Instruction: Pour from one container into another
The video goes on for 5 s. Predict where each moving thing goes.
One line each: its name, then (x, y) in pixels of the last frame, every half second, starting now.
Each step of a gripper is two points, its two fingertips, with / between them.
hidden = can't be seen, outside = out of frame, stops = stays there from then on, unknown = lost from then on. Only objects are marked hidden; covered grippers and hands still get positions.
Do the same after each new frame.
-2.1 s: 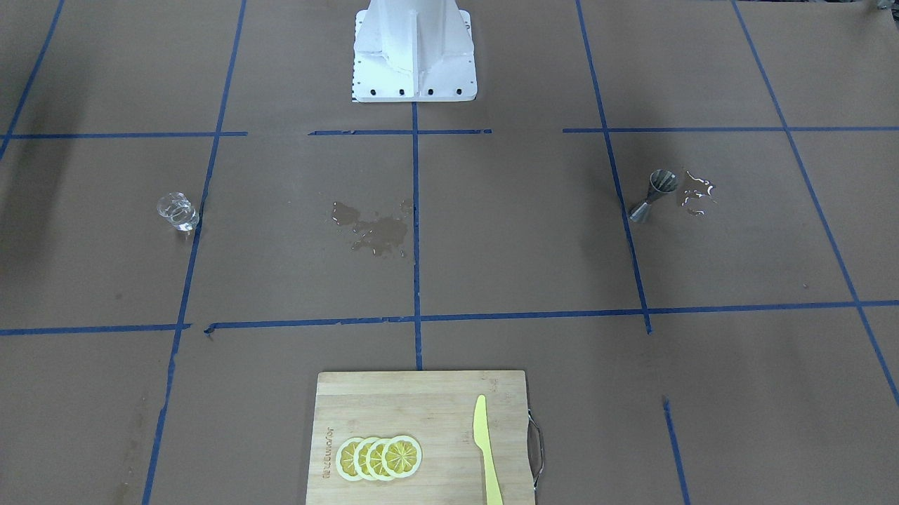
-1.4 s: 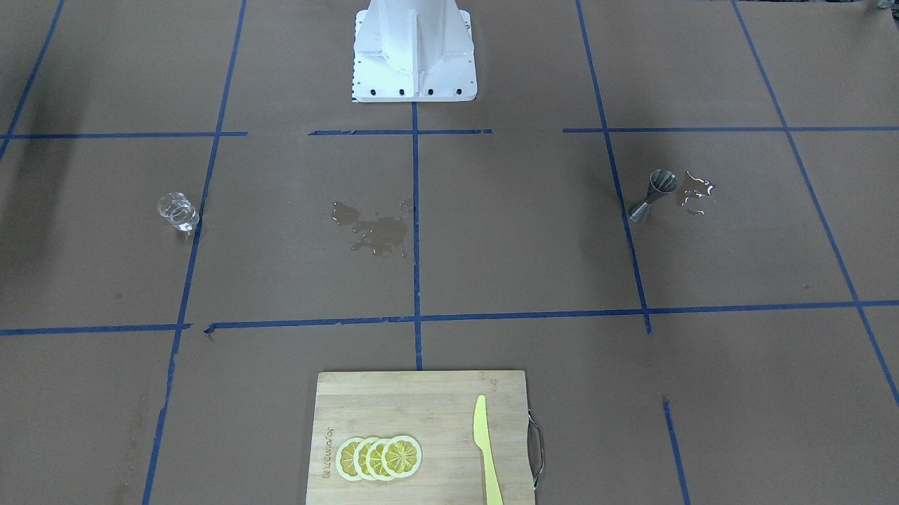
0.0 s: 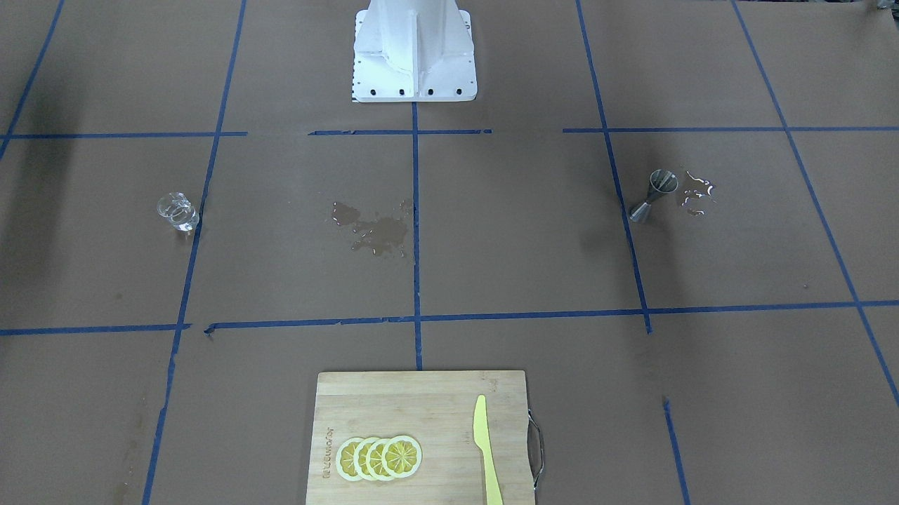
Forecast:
robot's left gripper: outside outside/(871, 170) (856, 172)/(793, 140) (773, 188)/(716, 165) (736, 187)/(682, 174) (712, 188)/(660, 178) (702, 193)/(652, 183) (692, 203)/(643, 194) (690, 206)/(643, 198) (676, 211)/(642, 205) (669, 213)/(645, 209)

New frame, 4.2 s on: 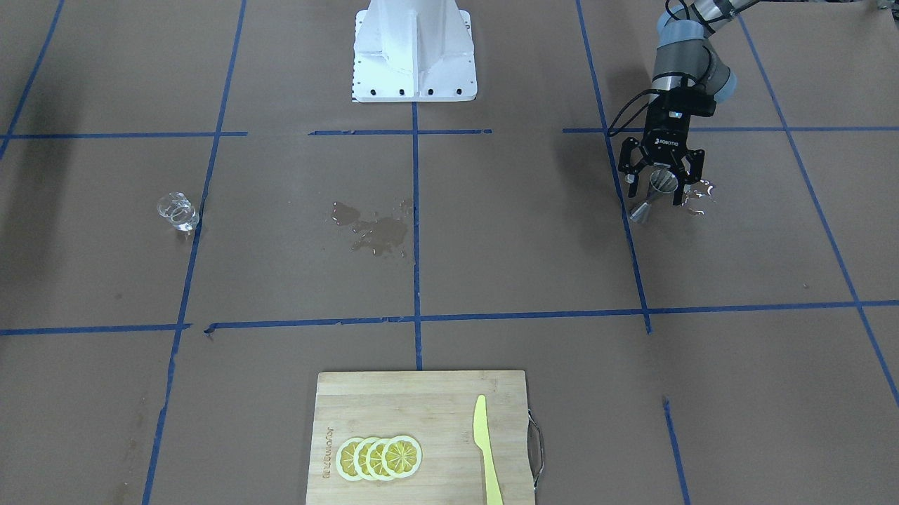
steel jigger: (653, 195) (654, 195) (656, 195) (649, 186) (640, 175) (630, 164) (596, 176) (553, 196) (506, 210) (446, 203) (420, 200)
robot's left gripper: (687, 206)/(642, 198) (671, 212)/(645, 208) (670, 213)/(645, 208) (667, 210)/(656, 208) (656, 200)/(645, 196) (634, 183)/(624, 178) (627, 185)/(618, 177) (576, 208)/(571, 199) (511, 235)/(507, 224) (432, 224)/(430, 213) (410, 217)/(408, 206)

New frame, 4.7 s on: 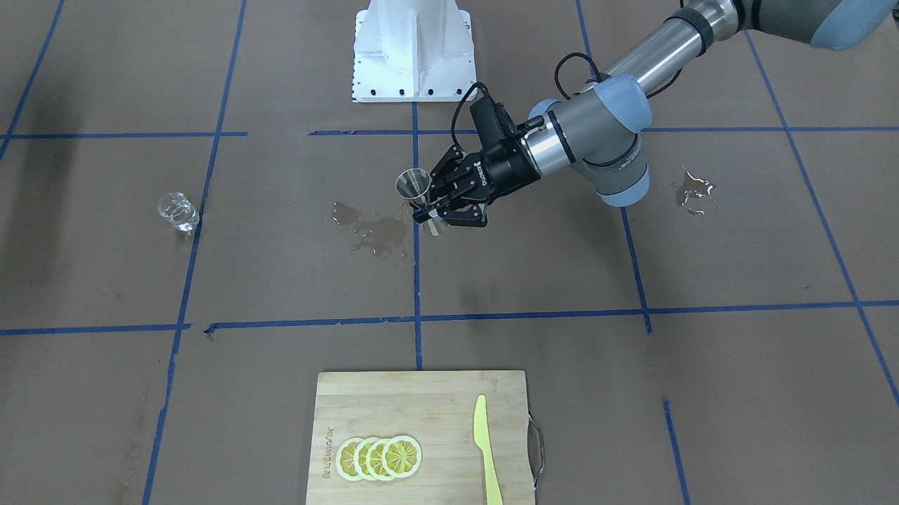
robot's right gripper: outside outside (96, 159)/(41, 156) (165, 174)/(113, 166) (193, 189)/(144, 181) (192, 199)/(142, 193) (192, 206)/(141, 199) (202, 217)/(151, 209) (199, 222)/(150, 215) (188, 227)/(156, 221) (189, 227)/(157, 221)

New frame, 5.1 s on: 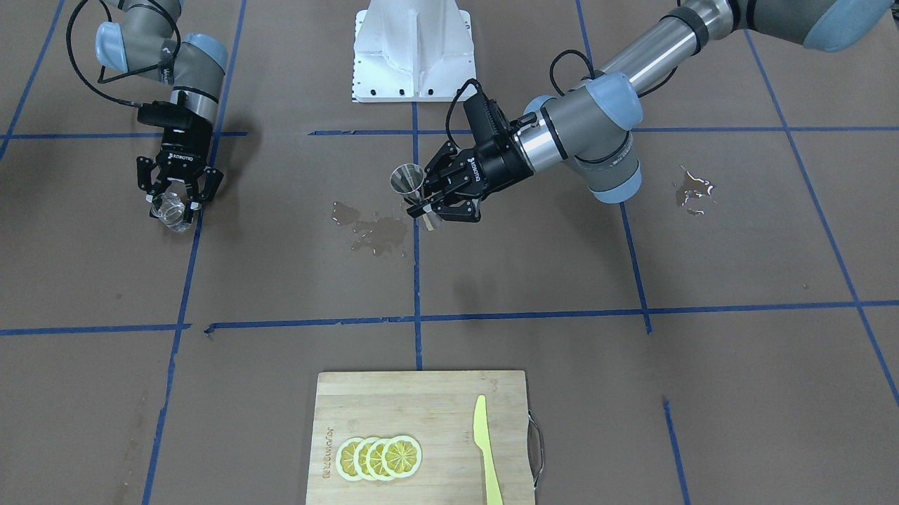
small clear glass cup: (173, 212) (176, 206) (179, 200) (182, 194) (209, 186) (239, 178) (273, 166) (306, 156) (322, 160) (333, 160) (343, 160)
robot's right gripper: (188, 227)/(157, 222) (187, 227)/(160, 222) (194, 220)/(166, 215) (199, 212)/(167, 208) (219, 209)/(183, 206) (260, 194)/(222, 192) (303, 176)/(263, 174) (327, 173)/(287, 171) (342, 179)/(303, 176) (358, 180)/(321, 174) (360, 180)/(324, 173)

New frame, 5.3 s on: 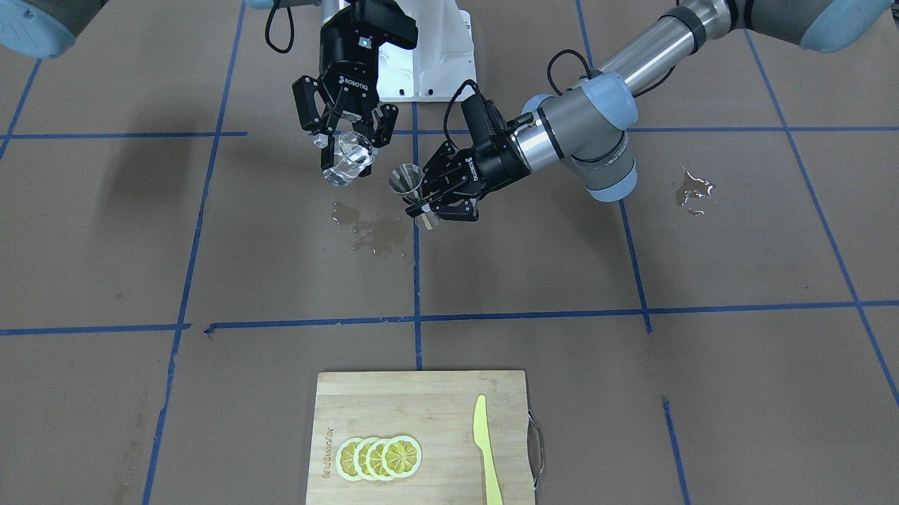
small clear glass cup: (348, 160) (356, 165) (364, 170) stops
robot's right gripper: (366, 178)/(331, 171) (367, 185)/(334, 177) (380, 193)/(348, 185) (382, 194)/(351, 185) (382, 192)/(355, 182) (382, 188)/(358, 176) stops

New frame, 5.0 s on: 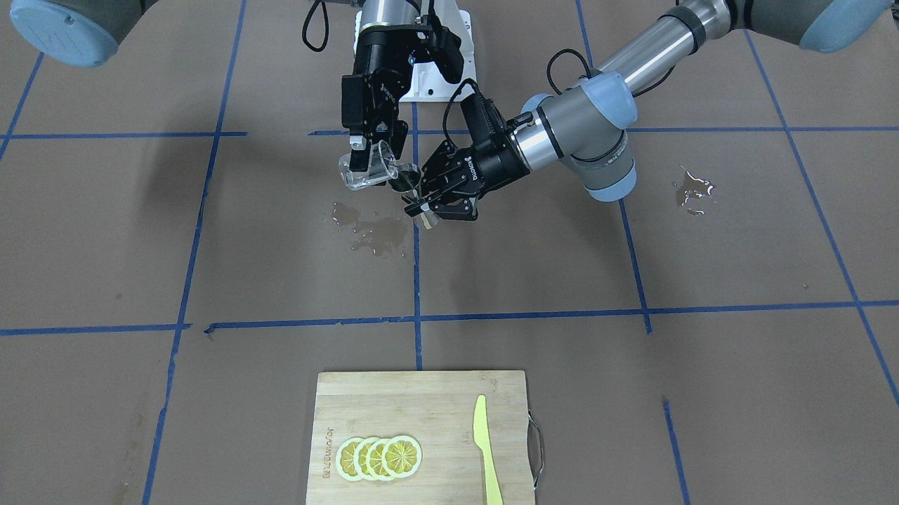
steel jigger: (414, 195) (414, 195) (414, 195) (414, 195) (420, 194) (466, 190) (538, 180) (638, 163) (739, 145) (763, 149) (734, 164)
small clear glass cup: (369, 167) (368, 161) (367, 155) (366, 151) (365, 150) (361, 152) (359, 153) (357, 152) (355, 152) stops
robot's left gripper: (409, 213)/(406, 202) (409, 213)/(406, 202) (409, 213)/(406, 202) (409, 212)/(406, 202) (412, 214)/(409, 203) (442, 213)/(439, 202) (521, 203)/(515, 193) (628, 174)/(620, 164) (736, 165)/(723, 156) (776, 174)/(762, 166) (730, 183)/(719, 175)
robot's right gripper: (378, 188)/(359, 175) (379, 186)/(360, 173) (381, 172)/(354, 160) (382, 172)/(351, 162) (380, 172)/(349, 162) (376, 174)/(345, 164) (375, 175)/(344, 166) (373, 176)/(342, 166) (369, 173)/(338, 163) stops

